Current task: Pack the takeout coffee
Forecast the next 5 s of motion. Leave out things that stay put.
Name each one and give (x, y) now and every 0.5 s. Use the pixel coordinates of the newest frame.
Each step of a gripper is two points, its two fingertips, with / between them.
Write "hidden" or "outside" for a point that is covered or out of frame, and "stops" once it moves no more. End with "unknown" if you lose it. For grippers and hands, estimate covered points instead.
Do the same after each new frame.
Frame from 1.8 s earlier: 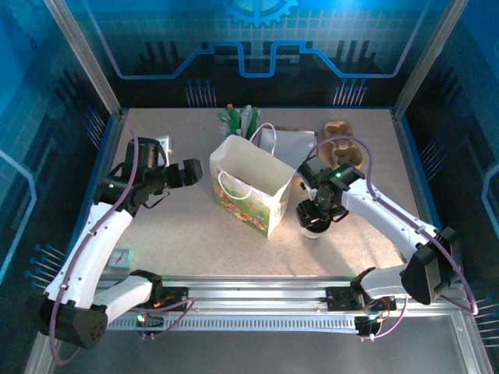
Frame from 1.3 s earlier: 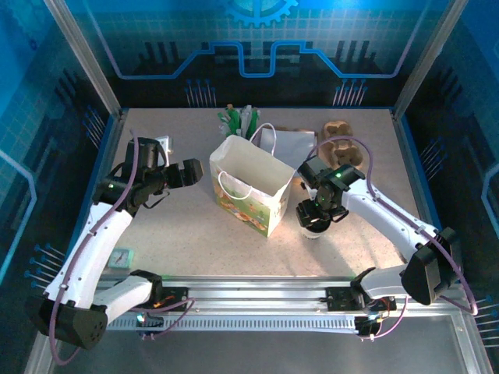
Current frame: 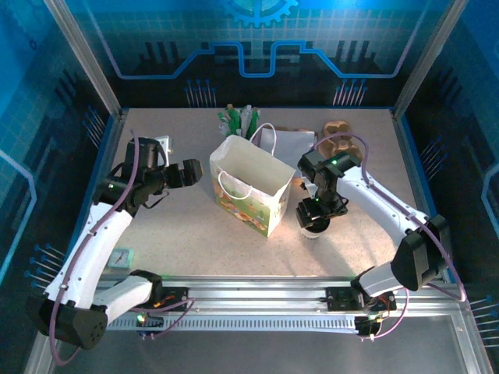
white coffee cup with black lid: (314, 222) (314, 222) (314, 221) (316, 219) (316, 198) (313, 172) (286, 164) (271, 170) (267, 174) (265, 179) (266, 185)
robot's right gripper: (307, 224)/(330, 217) (307, 223)/(329, 217) (306, 222)/(328, 215) (310, 220)/(328, 215) (313, 202)/(331, 193) (317, 177)/(337, 167) (286, 175)/(304, 162) (268, 180)/(284, 167) (262, 181)/(277, 169) (262, 186)/(276, 174) (262, 191)/(276, 180)

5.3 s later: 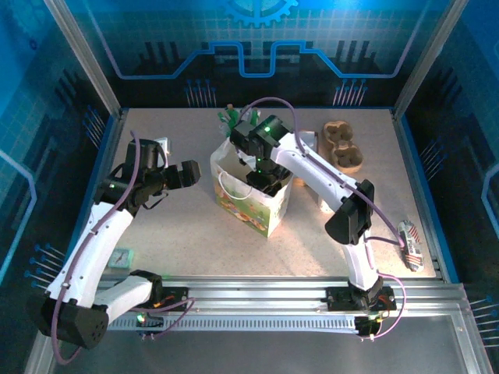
white coffee cup with black lid: (266, 187) (269, 189) (273, 191) (275, 192) (274, 192) (274, 192) (274, 192) hidden hidden hidden hidden
robot's left gripper: (166, 174)/(194, 170) (166, 175)/(194, 171) (166, 175)/(194, 171) (170, 168)/(197, 159) (200, 156)/(224, 145) (213, 152)/(236, 147) (219, 150)/(235, 149) (223, 152)/(228, 152) stops
robot's right gripper: (263, 195)/(277, 184) (265, 200)/(278, 189) (269, 205)/(283, 194) stops

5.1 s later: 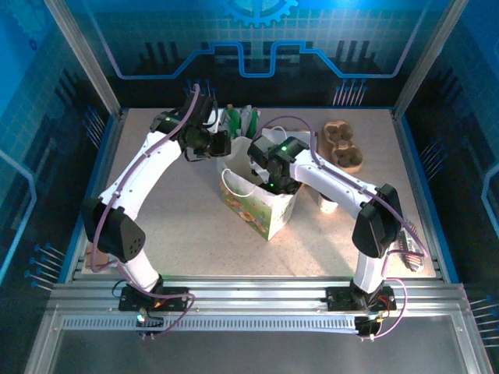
colorful paper bag: (258, 185) (258, 185) (258, 185) (257, 185) (254, 186) (251, 187) (247, 189) stops
robot's left gripper: (225, 151)/(228, 151) (225, 151)/(228, 151) (225, 151)/(228, 151) (224, 151)/(228, 151) (224, 151)/(228, 151) (223, 151)/(227, 150) (218, 153)/(226, 152) (215, 153)/(226, 153) (212, 151)/(228, 151) (207, 147)/(226, 148) (200, 144)/(220, 145)
robot's right gripper: (268, 206)/(282, 197) (267, 205)/(281, 196) (267, 204)/(281, 196) (267, 205)/(280, 197) (263, 205)/(276, 197) (260, 206)/(273, 198) (254, 212)/(267, 203) stops

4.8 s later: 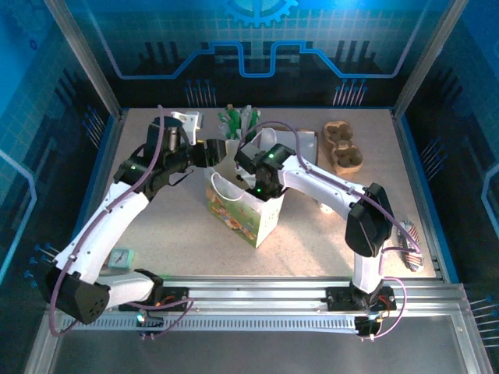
colorful paper bag: (246, 191) (245, 192) (245, 192) (245, 193) (244, 194) (243, 199) (242, 203) stops
robot's left gripper: (204, 144)/(224, 145) (191, 141)/(212, 142) (188, 139)/(210, 140) stops
robot's right gripper: (253, 212)/(266, 203) (252, 215)/(265, 205) (251, 215)/(265, 205) (250, 217)/(265, 205) (247, 217)/(266, 203) (246, 223)/(267, 204) (245, 223)/(266, 201) (241, 214)/(263, 192) (238, 205)/(260, 181) (237, 196)/(261, 171) (241, 190)/(265, 164)

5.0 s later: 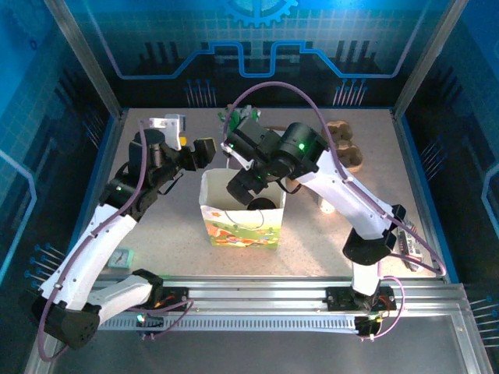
robot's right gripper: (241, 190)/(265, 164) (256, 177)/(284, 150) (319, 171)/(354, 159) (320, 186)/(351, 185) (320, 182)/(348, 190) (320, 183)/(346, 196) (320, 181)/(343, 195) stops

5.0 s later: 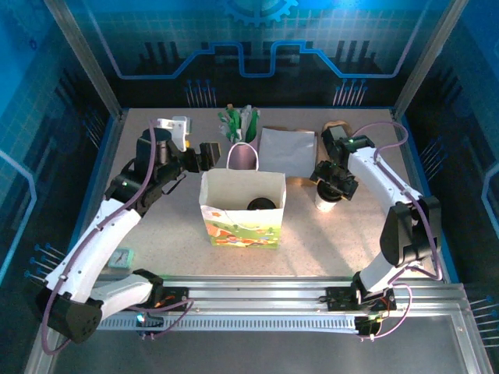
white coffee cup with black lid: (328, 194) (326, 193) (324, 191) (317, 190) (307, 188) (306, 186) (311, 183) (314, 179) (316, 172) (315, 164) (302, 162)
robot's left gripper: (189, 143)/(215, 145) (189, 144)/(215, 146) (190, 144)/(216, 146) (190, 144)/(216, 146) (188, 143)/(216, 145) (182, 152)/(210, 153) (188, 196)/(213, 196) (189, 198)/(208, 198) (200, 188)/(208, 189) (212, 177)/(215, 178) (220, 165)/(224, 165)
robot's right gripper: (319, 183)/(341, 195) (316, 181)/(337, 190) (316, 182)/(337, 188) (312, 182)/(333, 183) (299, 188)/(319, 184) (302, 187)/(322, 180) (306, 184)/(326, 177) (308, 182)/(329, 175) (310, 175)/(331, 167) (313, 169)/(334, 160) (299, 172)/(318, 158)

